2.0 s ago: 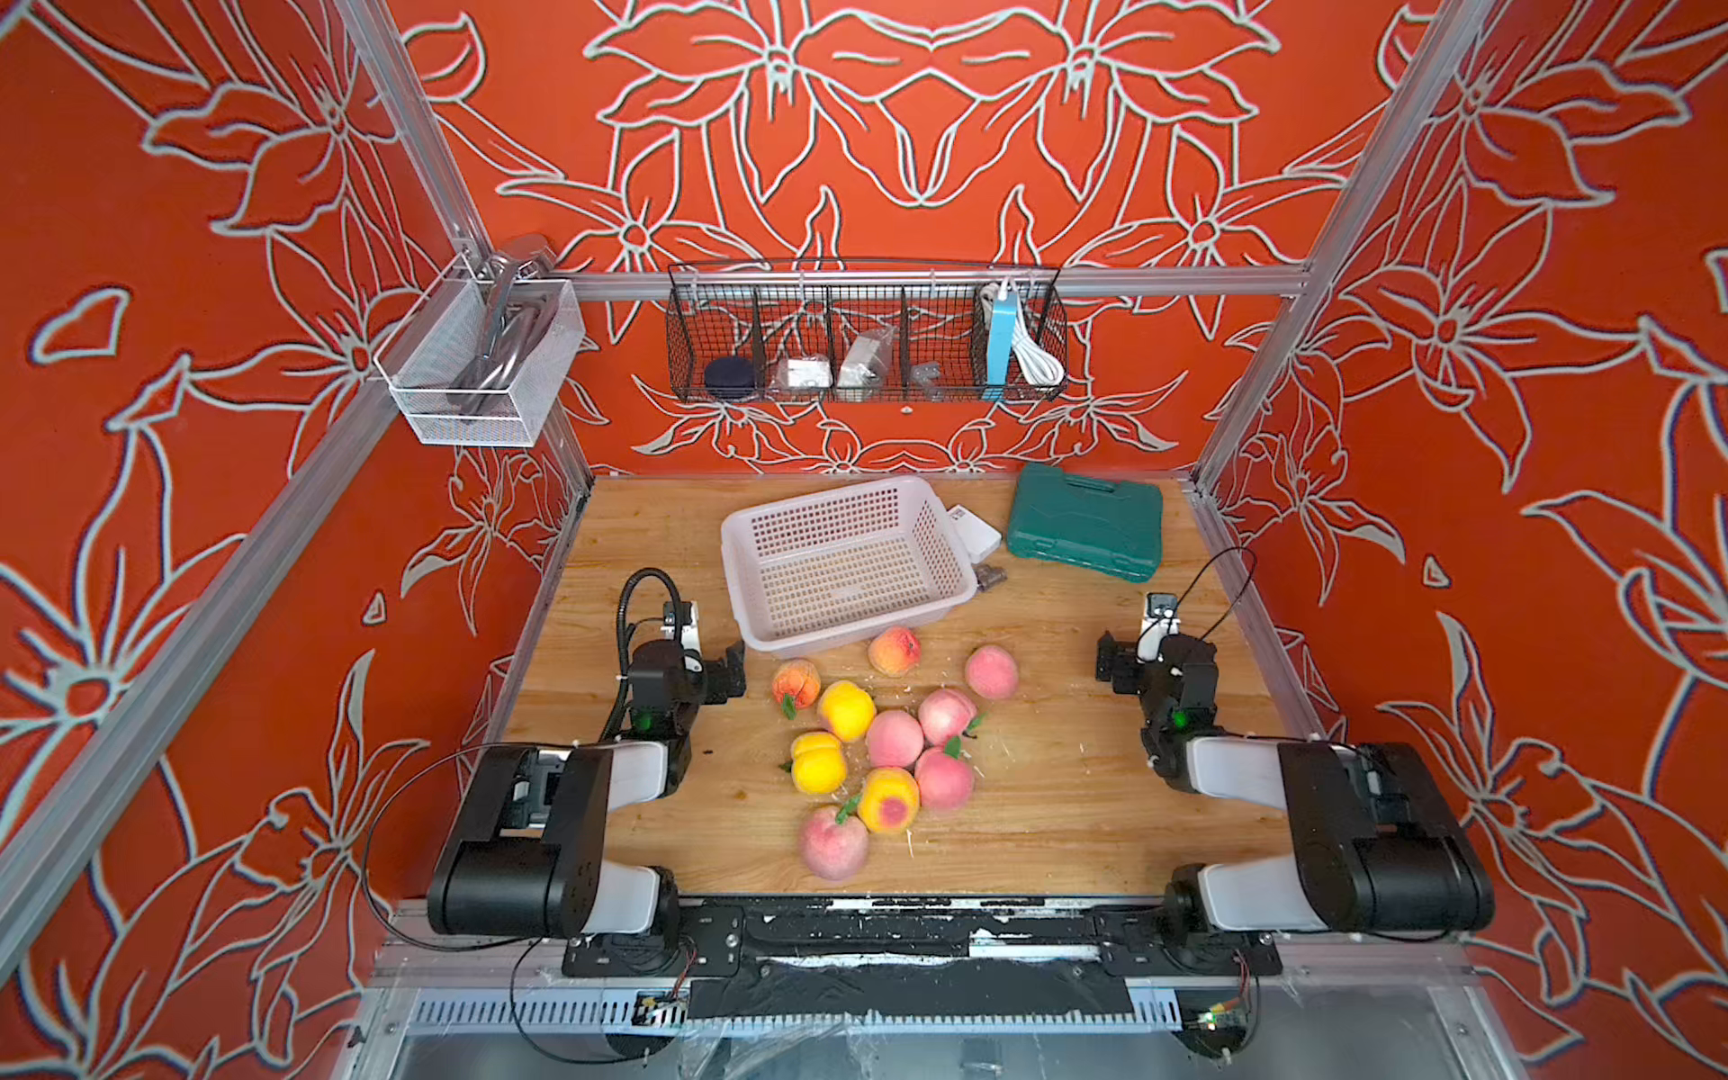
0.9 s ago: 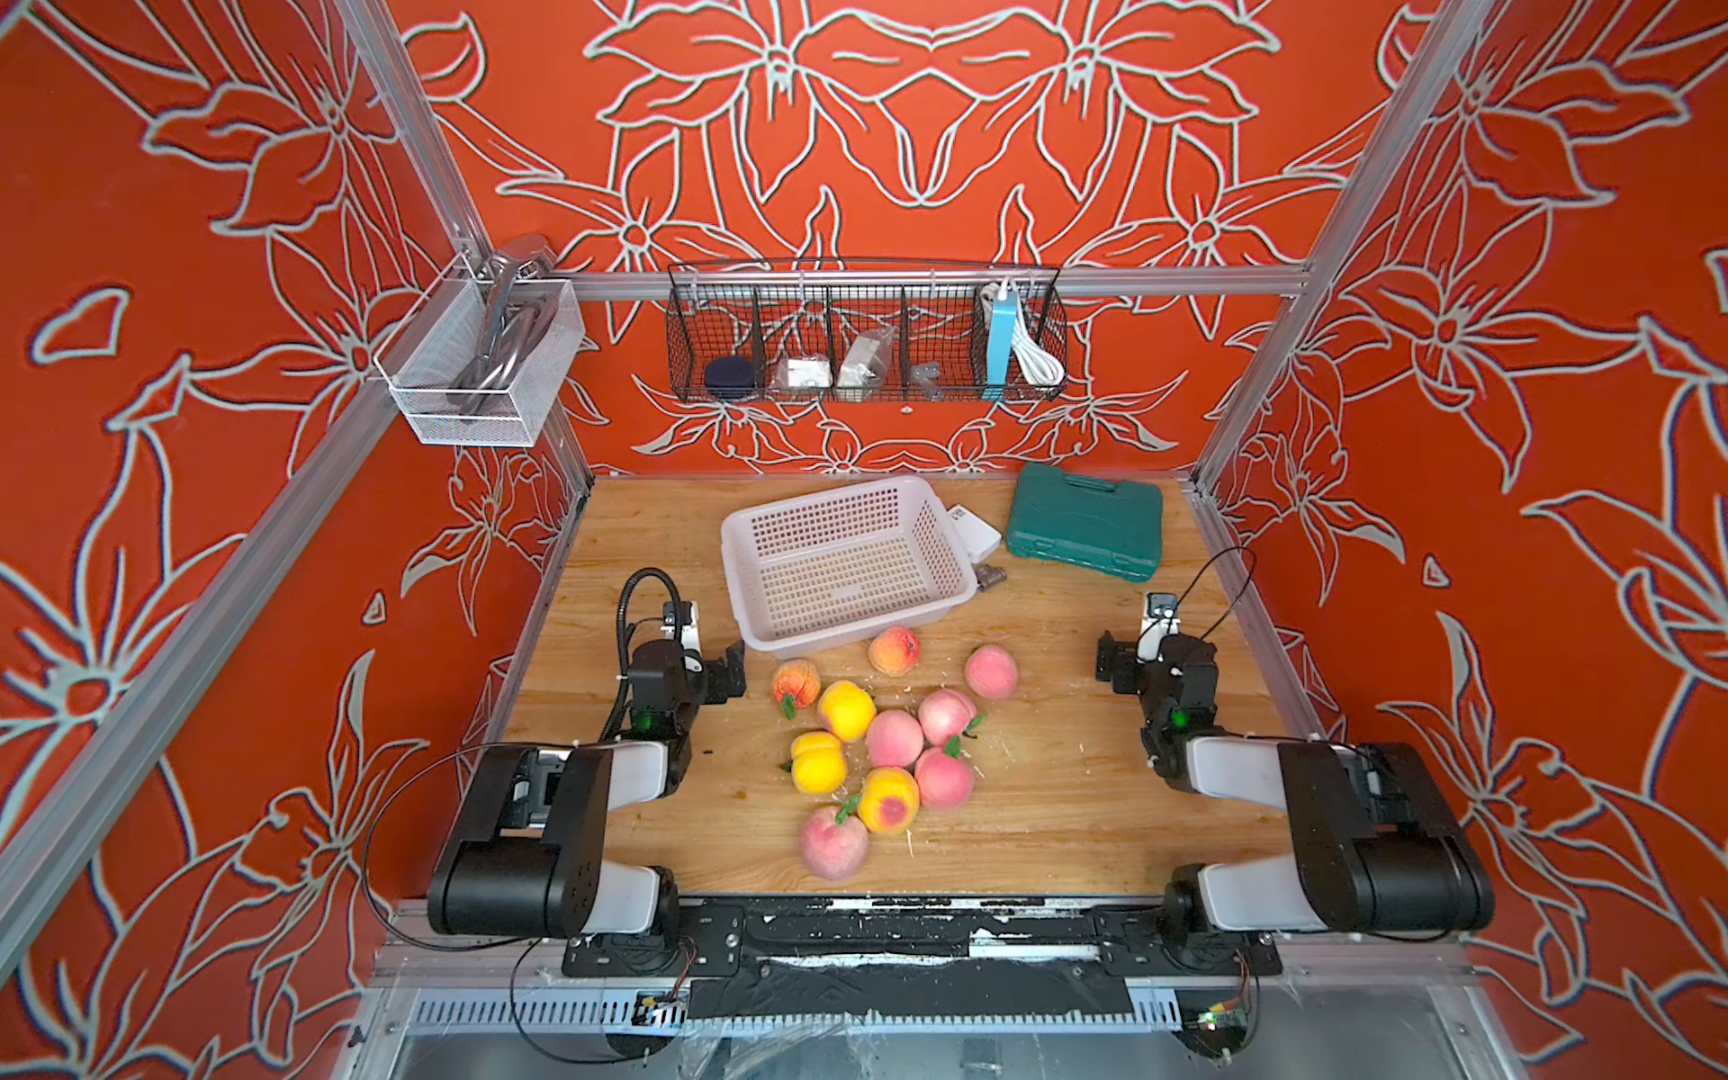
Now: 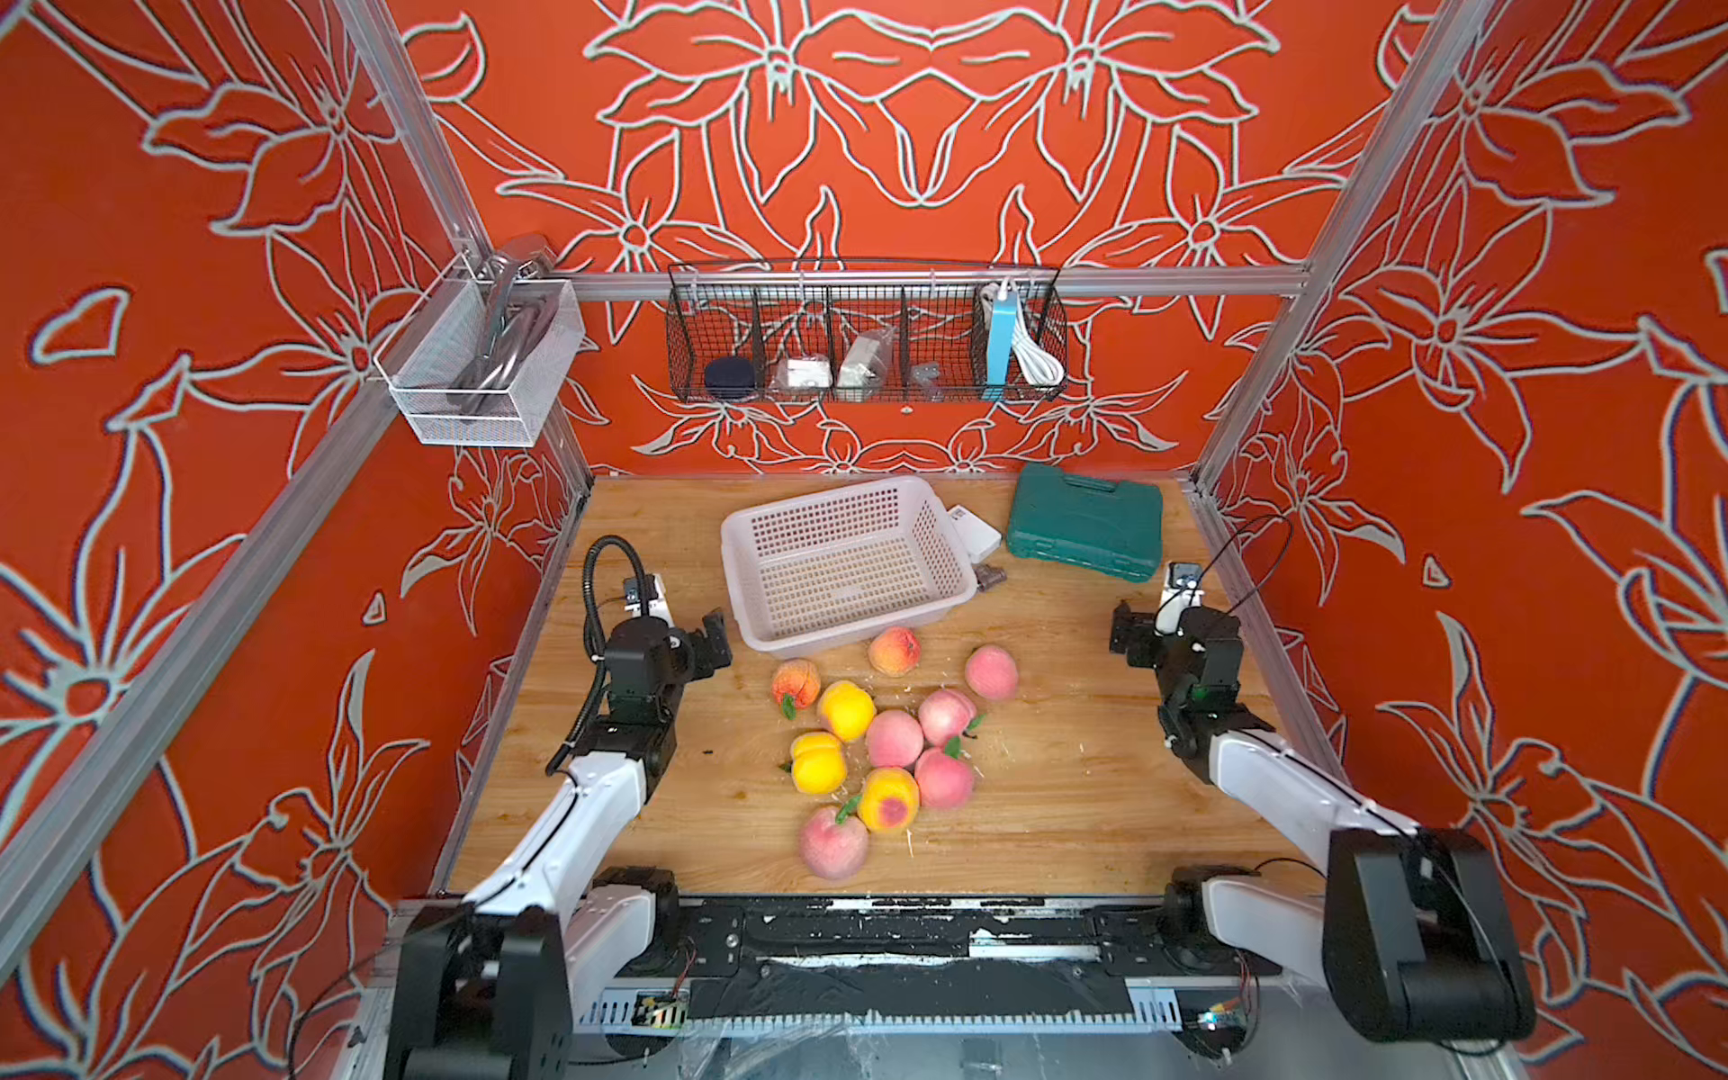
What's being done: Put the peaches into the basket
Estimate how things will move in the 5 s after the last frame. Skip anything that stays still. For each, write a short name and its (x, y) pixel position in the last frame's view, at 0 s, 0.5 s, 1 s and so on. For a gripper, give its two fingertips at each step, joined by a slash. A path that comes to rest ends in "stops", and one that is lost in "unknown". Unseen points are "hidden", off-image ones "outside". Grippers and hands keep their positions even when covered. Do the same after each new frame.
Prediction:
yellow peach with red blush: (818, 764) (818, 764) (818, 764) (818, 764) (818, 764) (818, 764) (815, 761) (815, 758) (831, 733) (858, 715) (885, 697)
robot's left gripper: (650, 628)/(715, 614) (679, 639)/(746, 619) (749, 706)/(808, 683) (766, 738)/(827, 720) (773, 767)/(838, 758) (778, 768)/(839, 761) (791, 764)/(834, 758) (791, 763)/(828, 758) (809, 734)/(843, 728) (867, 695)/(891, 683) (885, 694)/(906, 680)
robot's right gripper: (1123, 604)/(1196, 608) (1110, 587)/(1182, 595) (1018, 634)/(1080, 616) (991, 689)/(1044, 662) (988, 702)/(1038, 676) (985, 701)/(1035, 675) (987, 699)/(1036, 673) (987, 698)/(1036, 672) (978, 704)/(1019, 670) (961, 706)/(987, 656) (919, 727)/(945, 667)

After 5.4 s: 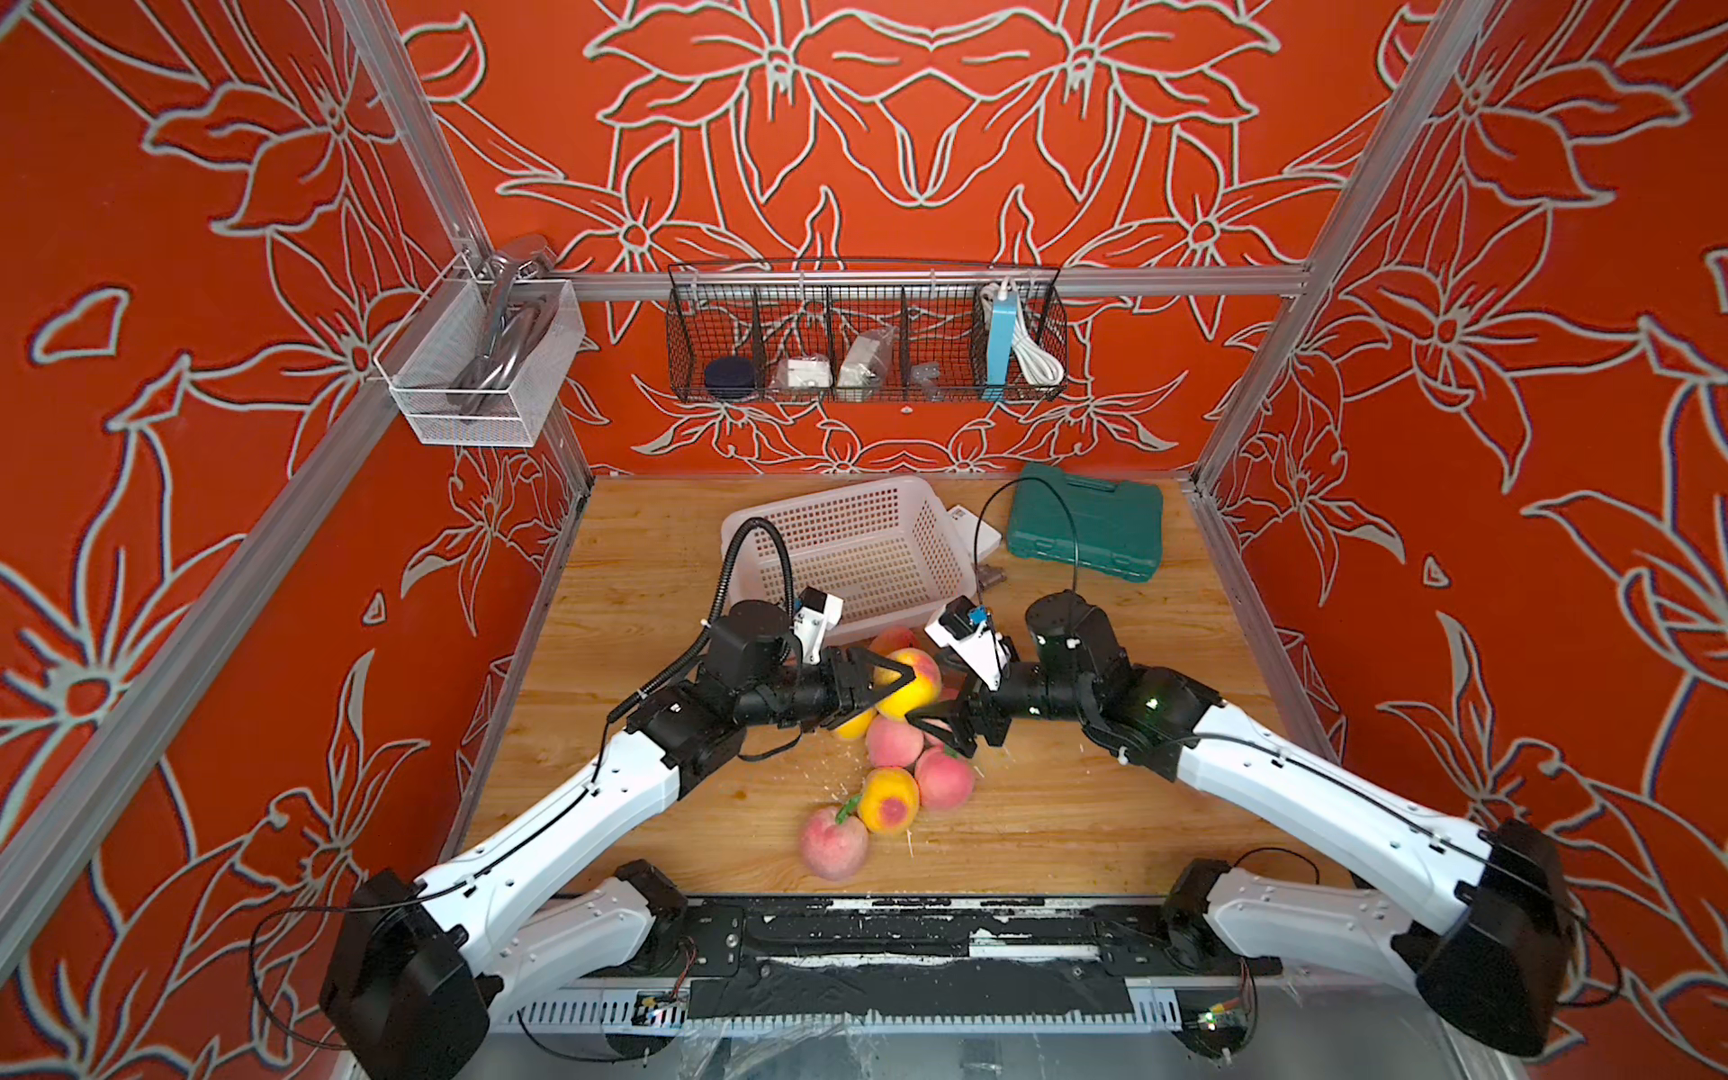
yellow peach with red blush: (907, 683) (905, 683) (904, 683) (886, 628) (848, 573) (813, 547) (800, 549) (795, 558) (790, 566) stops
robot's left gripper: (888, 694)/(908, 680) (887, 693)/(907, 678) (885, 694)/(904, 680) (828, 693)/(868, 666) (761, 711)/(814, 686) (737, 713)/(795, 690) (727, 712)/(784, 688) stops
robot's right gripper: (908, 717)/(936, 661) (899, 710)/(923, 660) (896, 710)/(917, 665) (882, 671)/(907, 629) (838, 576)/(872, 542) (796, 555)/(828, 524) (788, 563)/(819, 533) (778, 578)/(807, 549) stops

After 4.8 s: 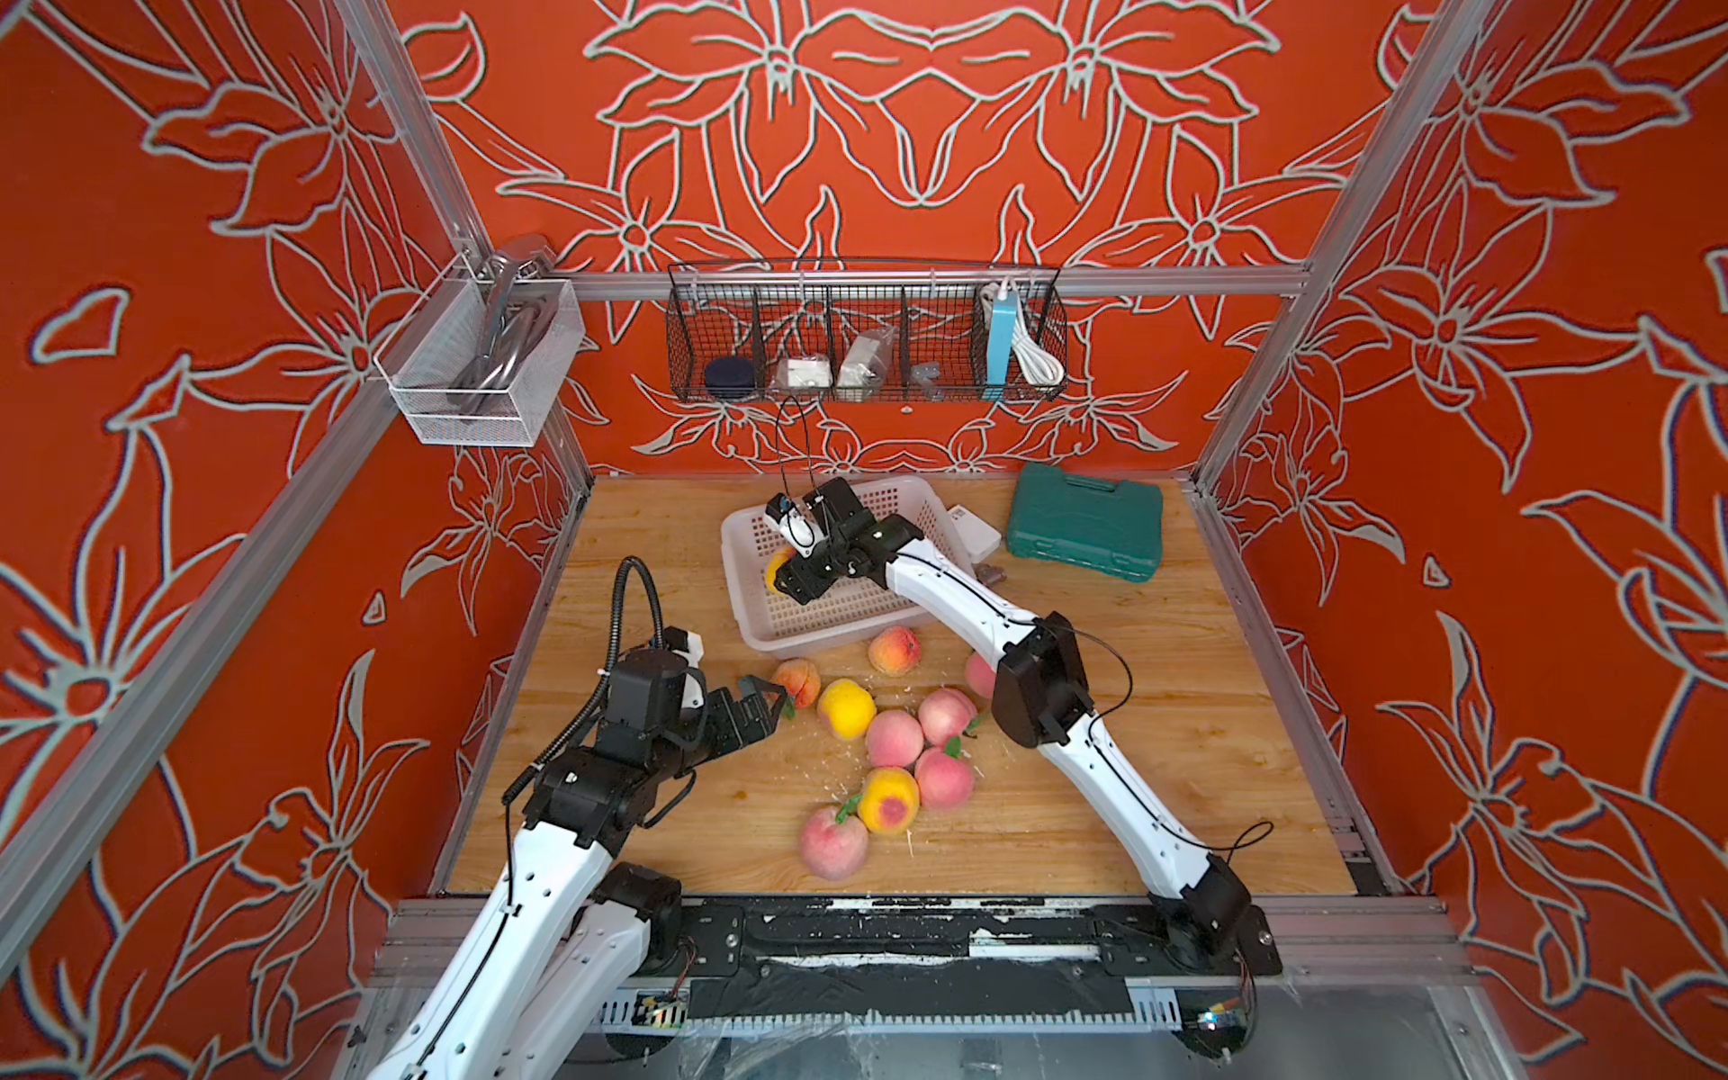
robot's left gripper: (722, 721)/(779, 696) (721, 720)/(778, 694) (718, 717)/(775, 692) (715, 718)/(772, 693) (712, 717)/(769, 691) (715, 724)/(772, 696) (730, 728)/(786, 700) (774, 756)/(836, 744) (796, 797)/(863, 798) (786, 822)/(858, 832) (791, 826)/(863, 839)
robot's right gripper: (777, 584)/(806, 556) (778, 585)/(807, 558) (778, 587)/(807, 559) (778, 590)/(807, 563) (777, 592)/(809, 561) (780, 591)/(816, 557) (785, 567)/(826, 528) (863, 647)/(908, 607) (933, 699)/(978, 650) (955, 725)/(1000, 676) (957, 726)/(1002, 678)

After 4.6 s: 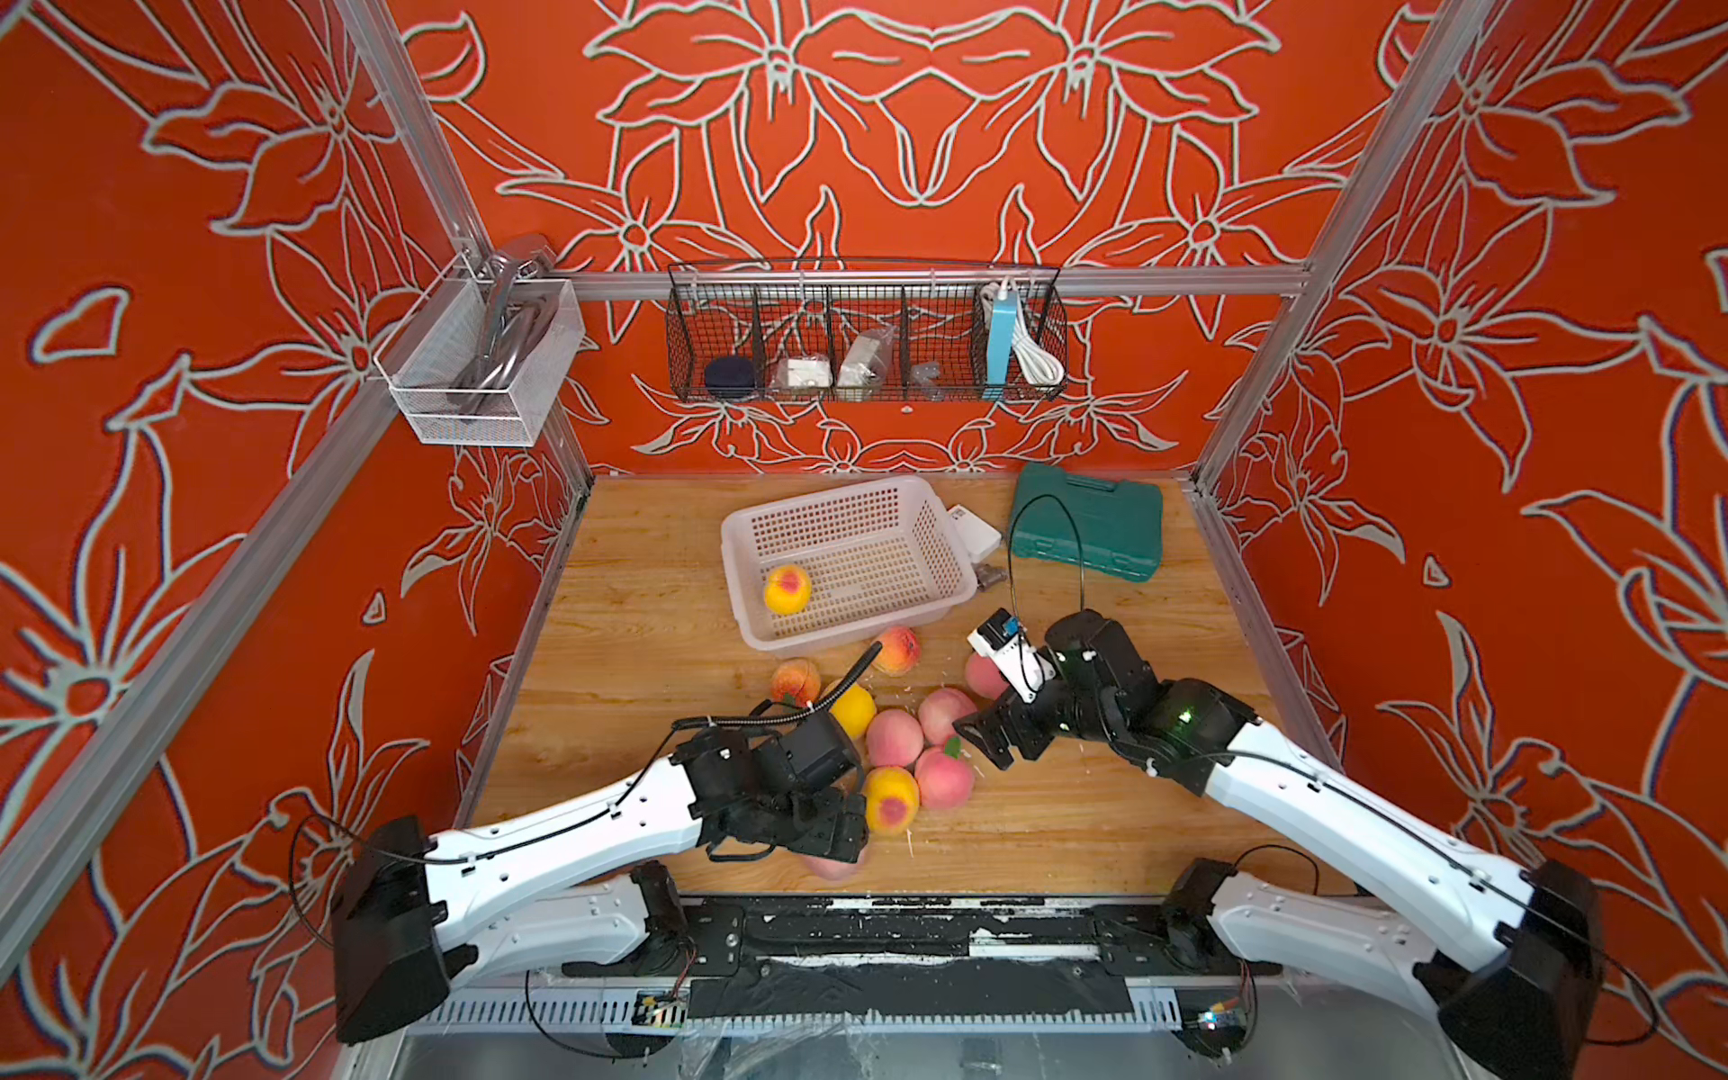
pink peach with leaf: (834, 842) (834, 842) (834, 842) (833, 842) (827, 841) hidden hidden hidden hidden (851, 543) (840, 556)
robot's left gripper: (786, 826)/(858, 837) (793, 826)/(864, 839) (805, 827)/(864, 837) (797, 835)/(861, 847) (802, 838)/(853, 848) (801, 795)/(854, 806) (822, 644)/(873, 648) (845, 544)/(890, 546) (843, 522)/(885, 526) (829, 533)/(871, 538) (815, 551)/(856, 556)
robot's right gripper: (956, 726)/(1001, 678) (956, 728)/(1002, 680) (953, 727)/(998, 680) (951, 725)/(996, 678) (950, 724)/(995, 678) (951, 720)/(997, 674) (961, 678)/(1012, 645) (975, 649)/(1028, 620) stops

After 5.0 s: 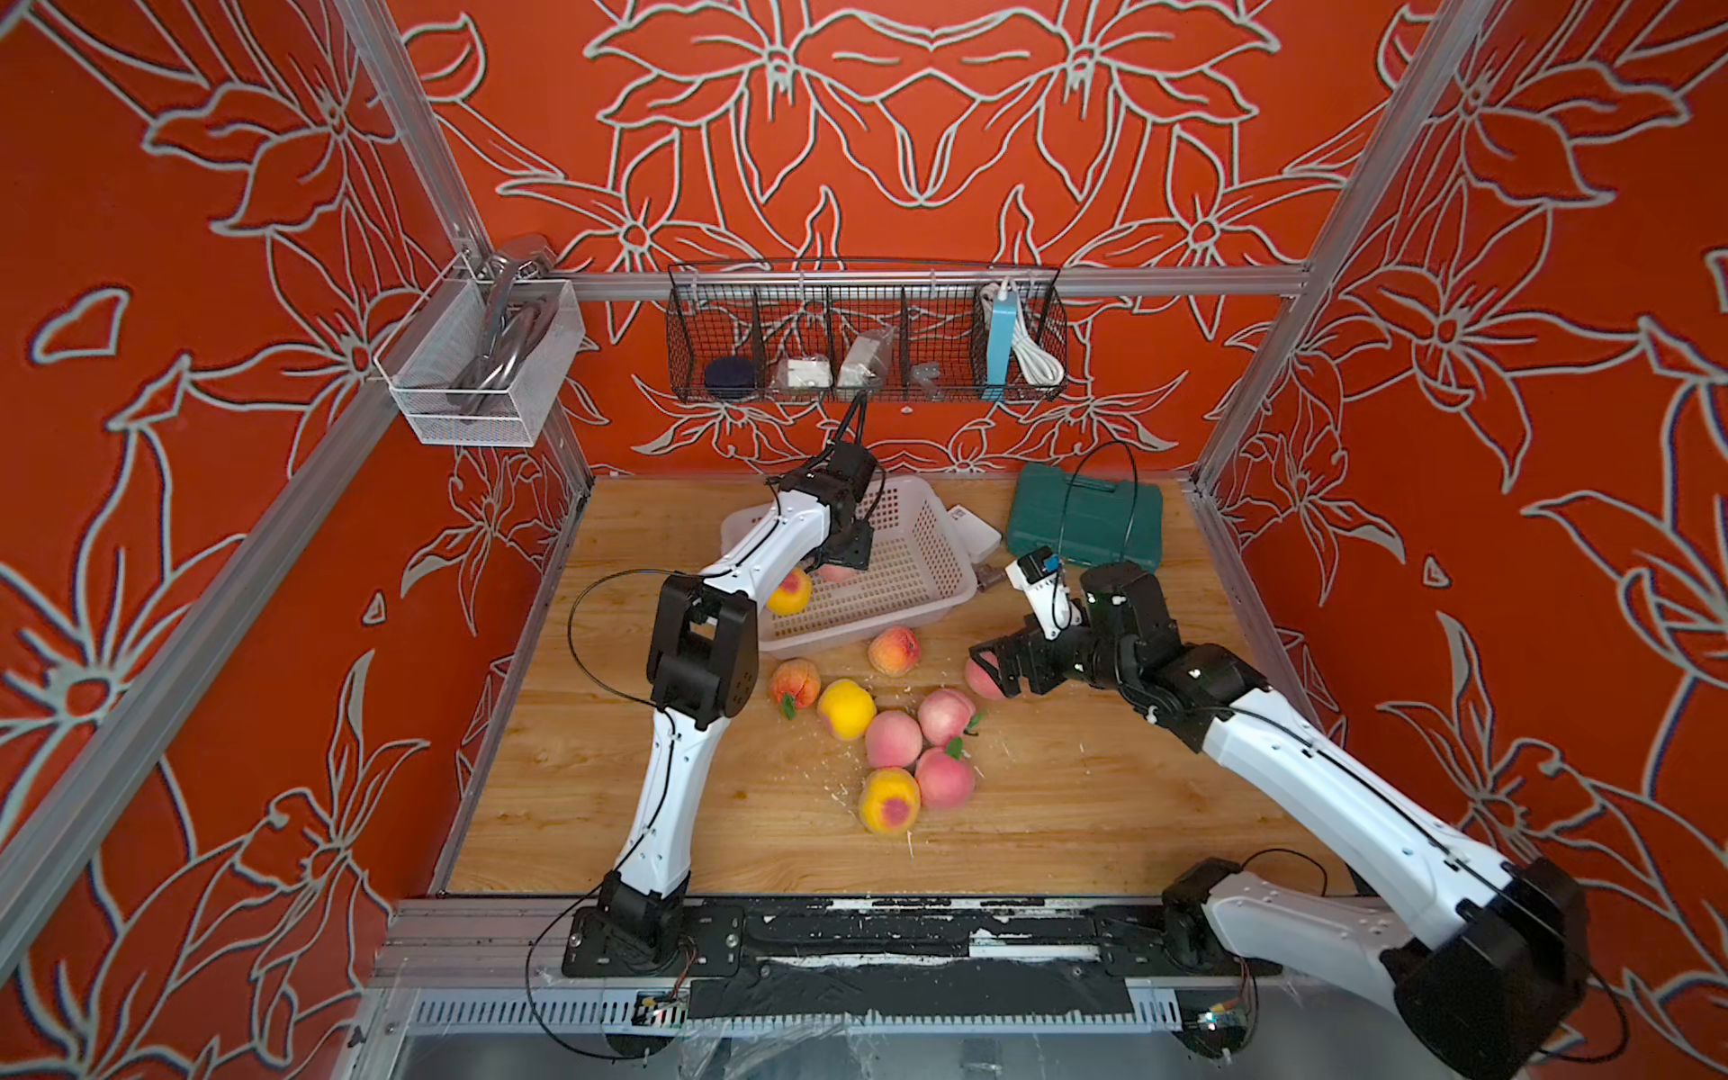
robot's left gripper: (815, 551)/(856, 556) (811, 558)/(852, 563) (811, 558)/(855, 564) (809, 559)/(864, 565) (820, 549)/(882, 558) (831, 642)/(898, 656) (838, 730)/(899, 751) (831, 731)/(891, 751) stops
robot's right gripper: (972, 651)/(1026, 622) (971, 651)/(1024, 622) (972, 650)/(1026, 620) (976, 648)/(1029, 619) (989, 658)/(1045, 629) (1001, 672)/(1059, 644) (990, 674)/(1048, 651) (977, 678)/(1032, 657) (968, 668)/(1020, 648) (968, 672)/(1016, 652) (969, 681)/(1014, 662)

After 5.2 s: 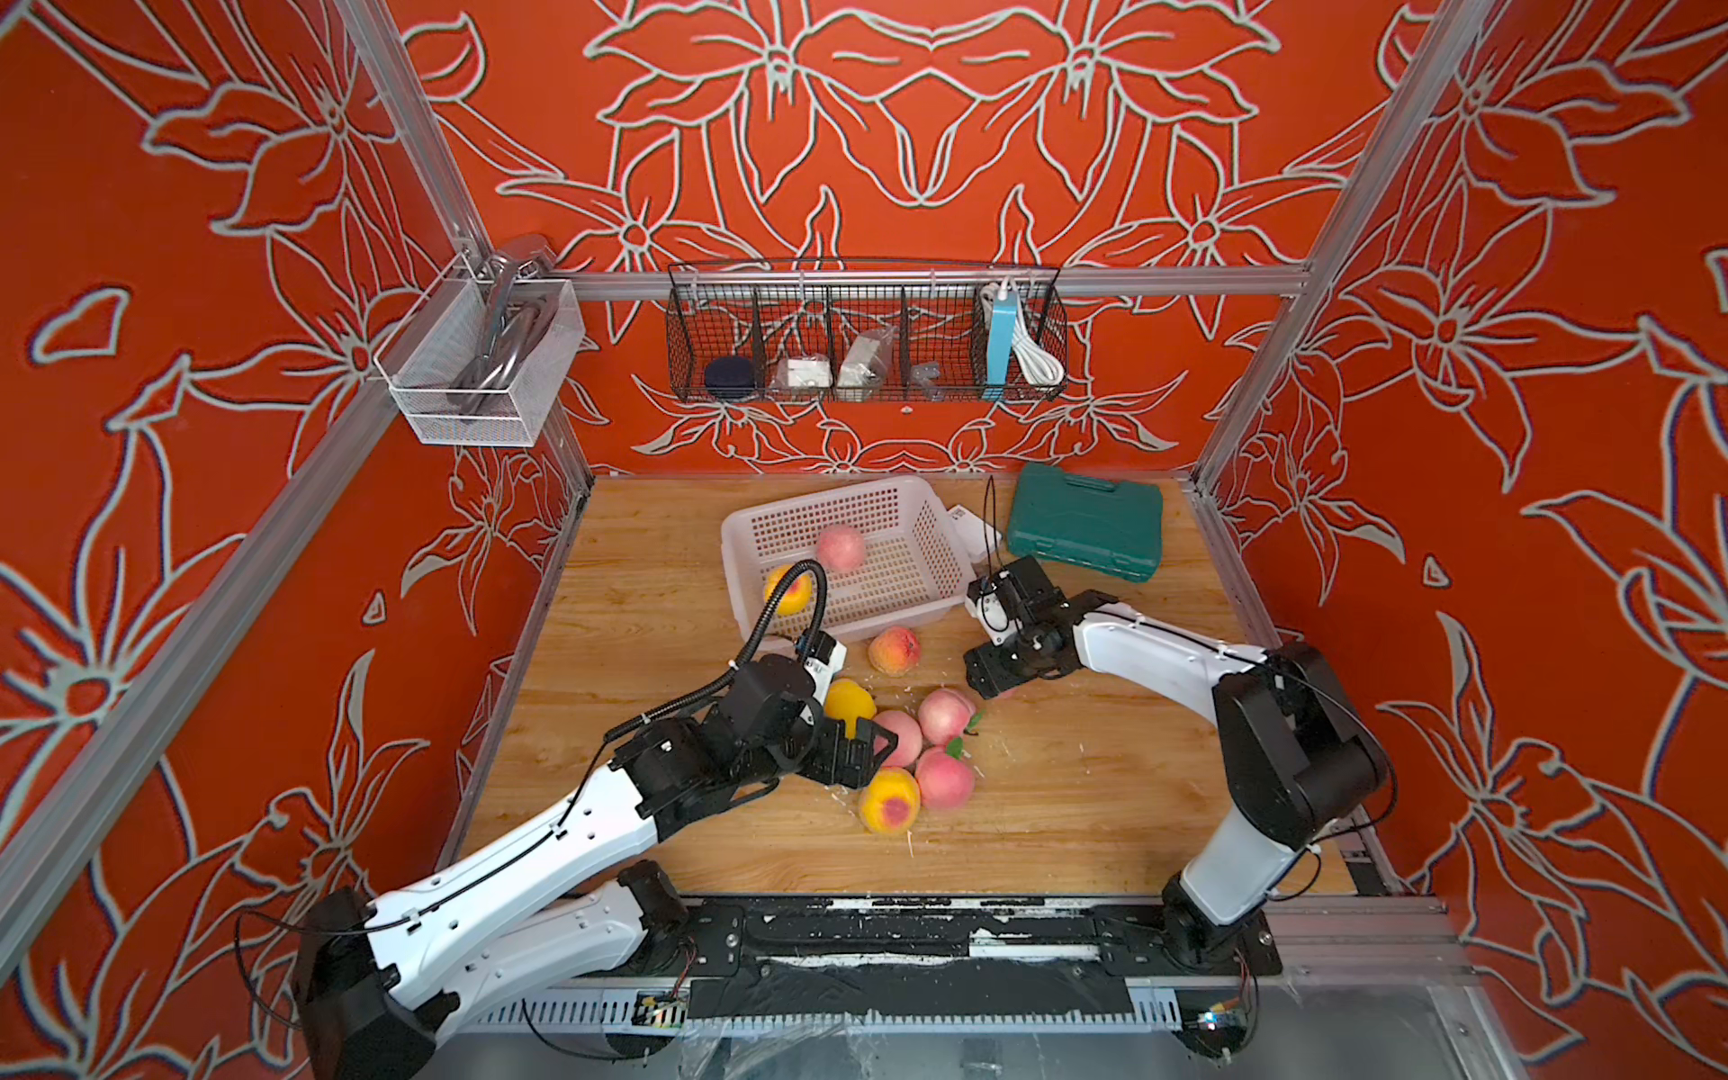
robot's left gripper: (826, 721)/(889, 739) (815, 715)/(877, 728) (786, 708)/(850, 710) (783, 684)/(845, 679) (780, 674)/(842, 666) stops
robot's right gripper: (971, 681)/(1012, 663) (974, 677)/(1013, 660) (964, 593)/(1003, 572) (903, 550)/(939, 532) (878, 531)/(913, 513) (872, 529)/(907, 511) (871, 539)/(905, 521) (871, 543)/(905, 524) (874, 553)/(909, 534) (876, 558)/(912, 538) (876, 568)/(915, 545)

